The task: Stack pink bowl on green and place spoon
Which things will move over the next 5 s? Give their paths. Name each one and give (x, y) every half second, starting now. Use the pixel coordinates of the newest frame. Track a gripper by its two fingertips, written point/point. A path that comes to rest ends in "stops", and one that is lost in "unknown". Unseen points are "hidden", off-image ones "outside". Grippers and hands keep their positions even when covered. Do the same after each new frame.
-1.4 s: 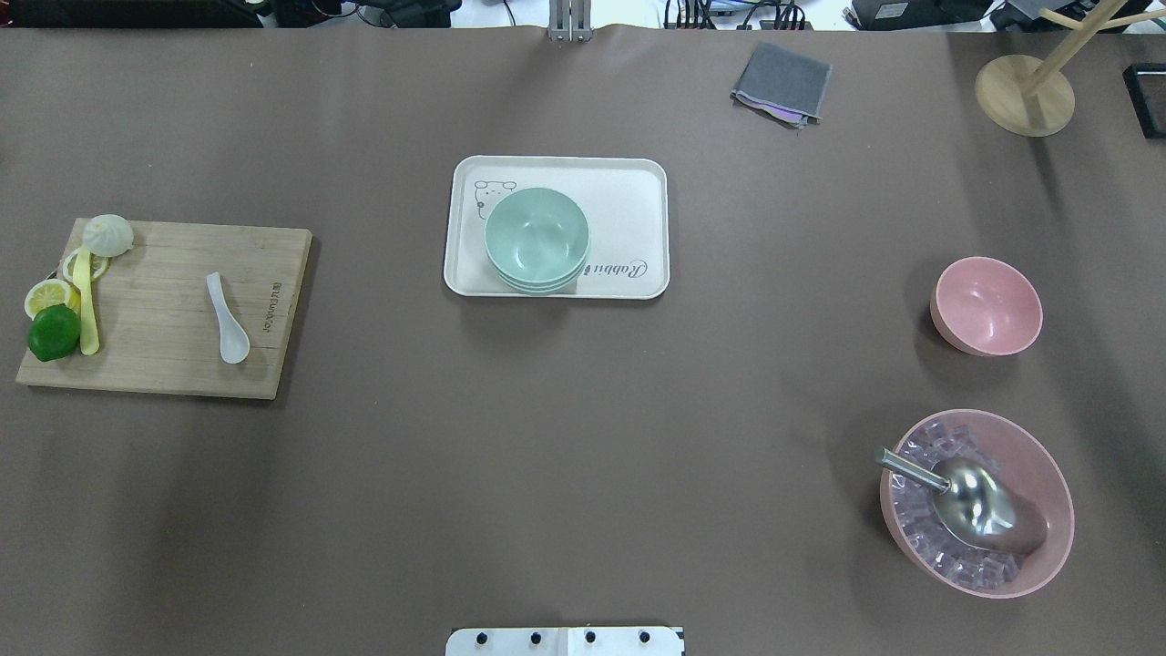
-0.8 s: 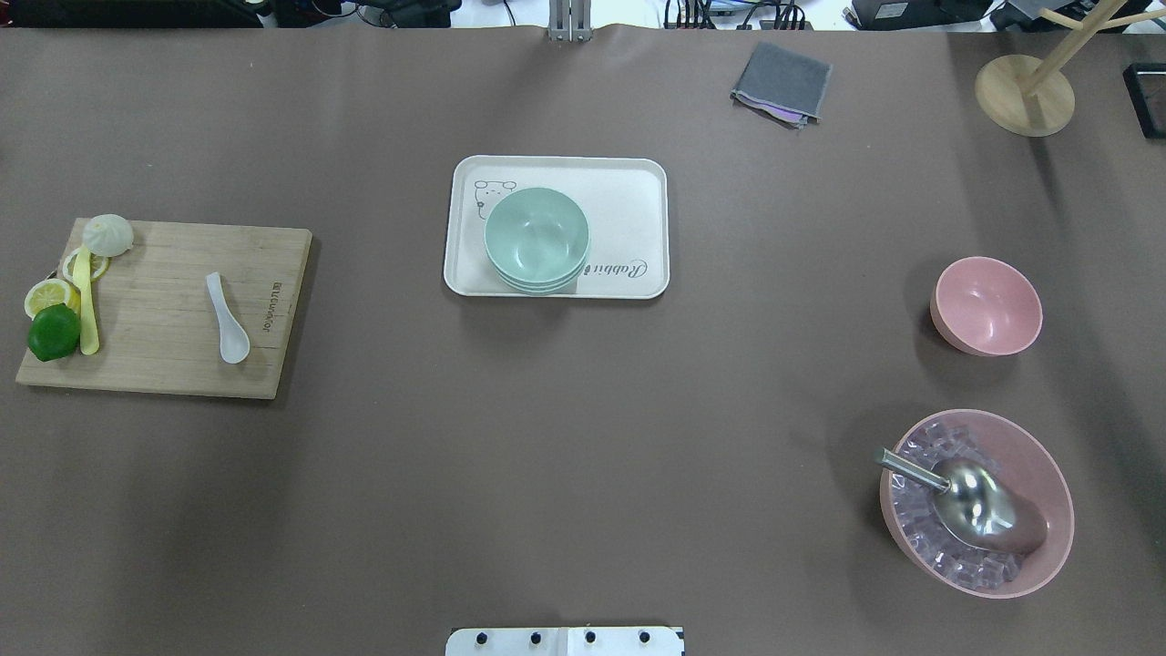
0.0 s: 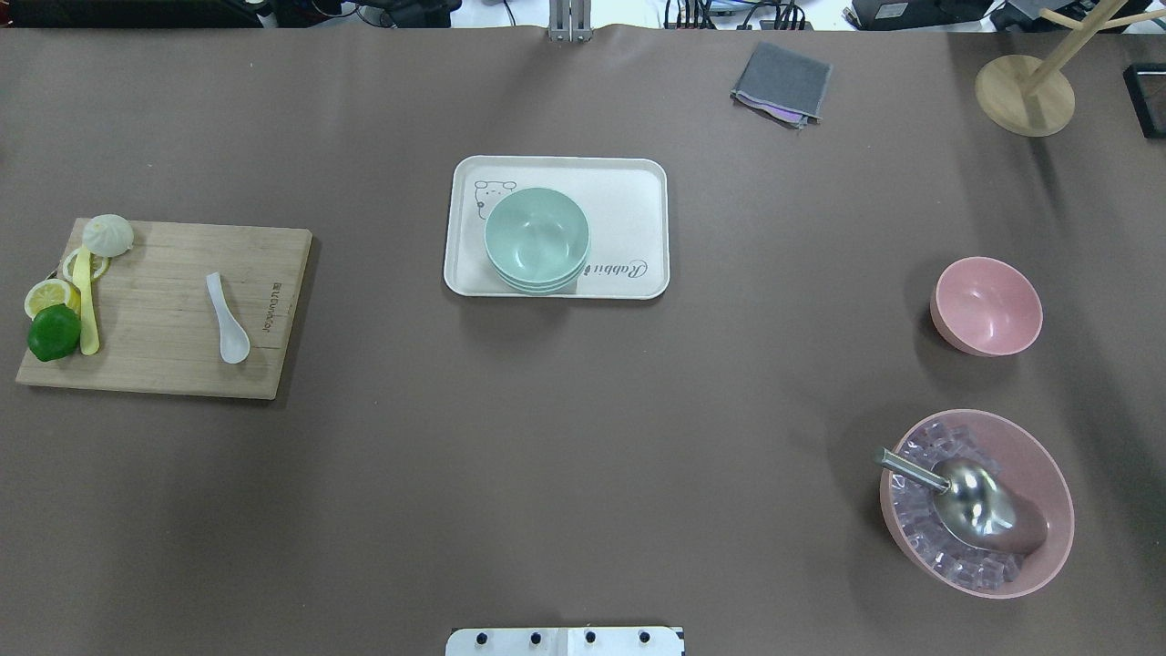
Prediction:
small pink bowl: (986, 306) (986, 306) (985, 306) (979, 302) (944, 271) (788, 212) (612, 202) (548, 203) (520, 196) (532, 207) (534, 216)
white soup spoon: (228, 323) (228, 323) (228, 323) (228, 323) (228, 323) (228, 323) (228, 323) (228, 323) (235, 329) (274, 313) (360, 265)
robot's left gripper: outside outside outside outside outside (56, 231)/(124, 224) (158, 264)/(211, 250) (201, 292)/(241, 279) (227, 297)/(235, 294) (274, 276)/(278, 274) (387, 196)/(391, 194)
robot's right gripper: outside (1067, 276)/(1128, 269) (1017, 290)/(1071, 284) (1015, 301)/(1038, 299) (994, 282)/(997, 282) (839, 216)/(842, 217) (646, 229)/(649, 231) (581, 222)/(584, 224) (573, 218)/(577, 219) (582, 223)/(587, 225) (608, 192)/(667, 214)

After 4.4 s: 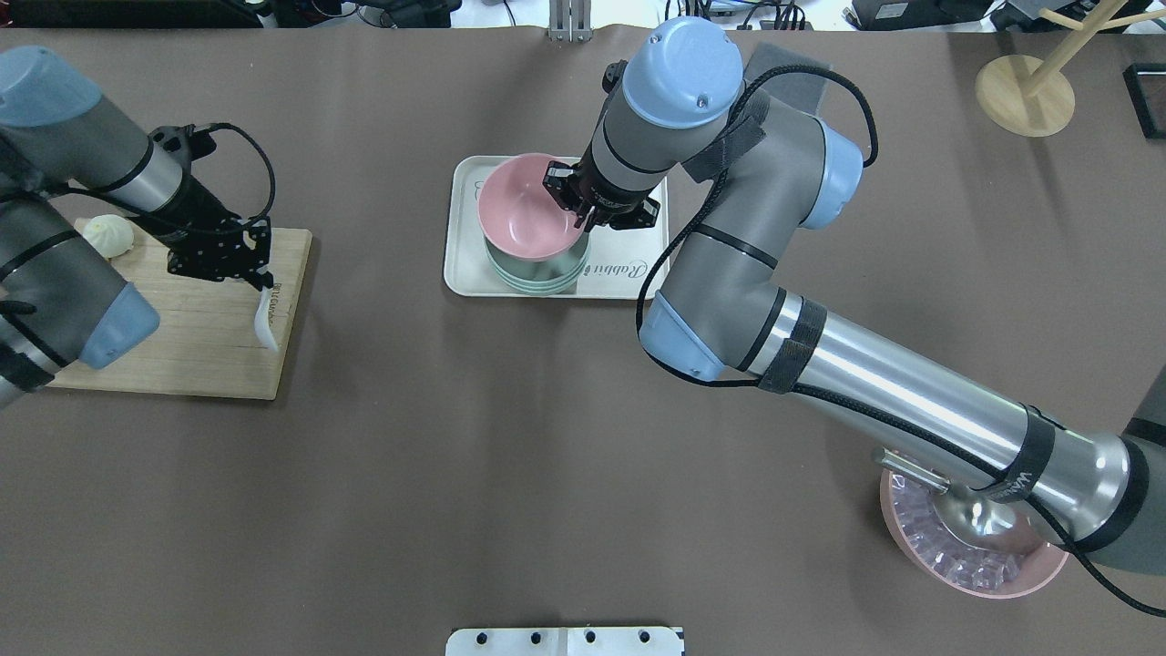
white soup spoon: (264, 319) (350, 270) (436, 221) (504, 216) (521, 231) stops
robot's left gripper: (264, 283)/(268, 281) (374, 206)/(378, 204) (464, 156)/(468, 154) (485, 174)/(506, 162) (295, 147)/(356, 119) (7, 177)/(69, 191) outside outside outside outside outside
robot's right gripper: (582, 221)/(586, 223) (594, 199)/(649, 219) (748, 160)/(813, 184) (801, 156)/(866, 178) (909, 145)/(972, 160) (1105, 161)/outside outside outside outside stops

